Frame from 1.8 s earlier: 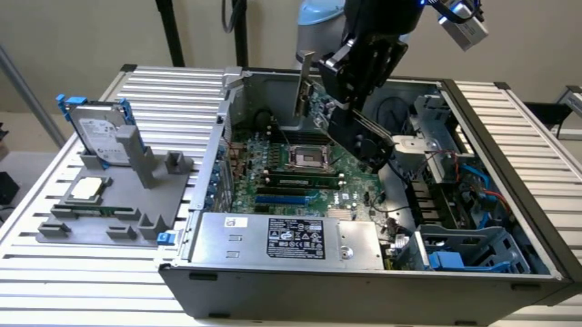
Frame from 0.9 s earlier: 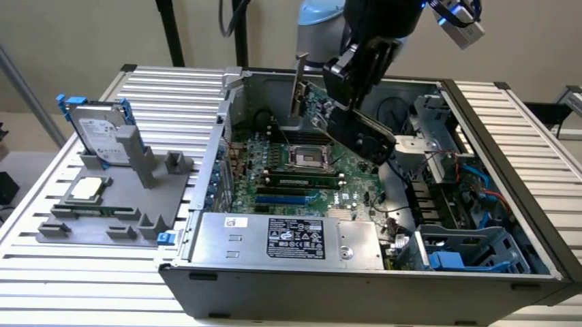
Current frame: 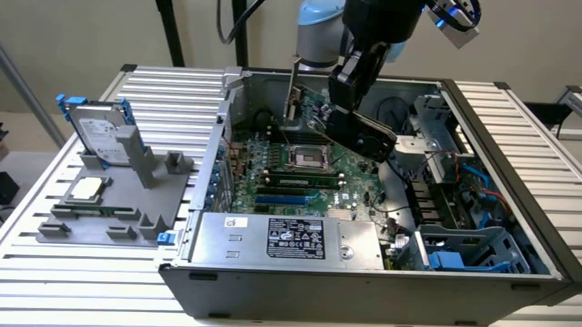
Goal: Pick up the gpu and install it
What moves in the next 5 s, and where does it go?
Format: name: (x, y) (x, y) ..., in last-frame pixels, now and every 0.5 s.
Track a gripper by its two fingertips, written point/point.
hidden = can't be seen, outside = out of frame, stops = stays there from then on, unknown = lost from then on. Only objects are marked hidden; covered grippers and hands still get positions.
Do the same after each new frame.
graphics card with black cooler: (341, 126) (340, 128) (339, 129) (338, 132) (337, 135) (335, 137) (332, 141) (327, 145) (321, 149) (314, 153) (307, 157)
gripper: (346, 115)/(341, 122) (345, 118)/(341, 124) (344, 120)/(341, 127) (343, 124)/(342, 131) (343, 127)/(342, 134) (341, 129)/(340, 137) (335, 132)/(335, 139) (329, 136)/(328, 143) (325, 140)/(325, 148) (316, 144)/(316, 152) (309, 149)/(308, 157)

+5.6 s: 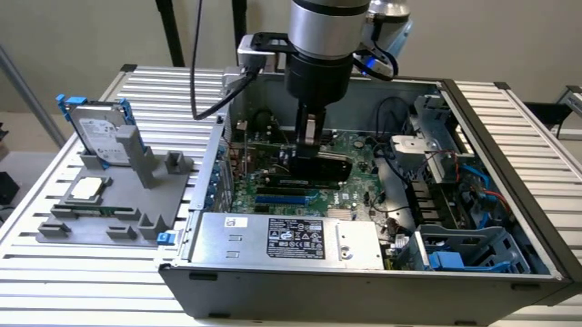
graphics card with black cooler: (298, 163) (295, 165) (292, 167) (288, 170) (288, 170) (287, 170) (286, 171) (283, 174) (281, 177) stops
gripper: (302, 155)/(302, 163) (297, 160)/(296, 168) (292, 162)/(291, 170) (292, 162)/(291, 170) (292, 162)/(291, 170) (291, 162)/(291, 170) (289, 164)/(289, 172) (286, 167)/(285, 175) (285, 169)/(284, 177) stops

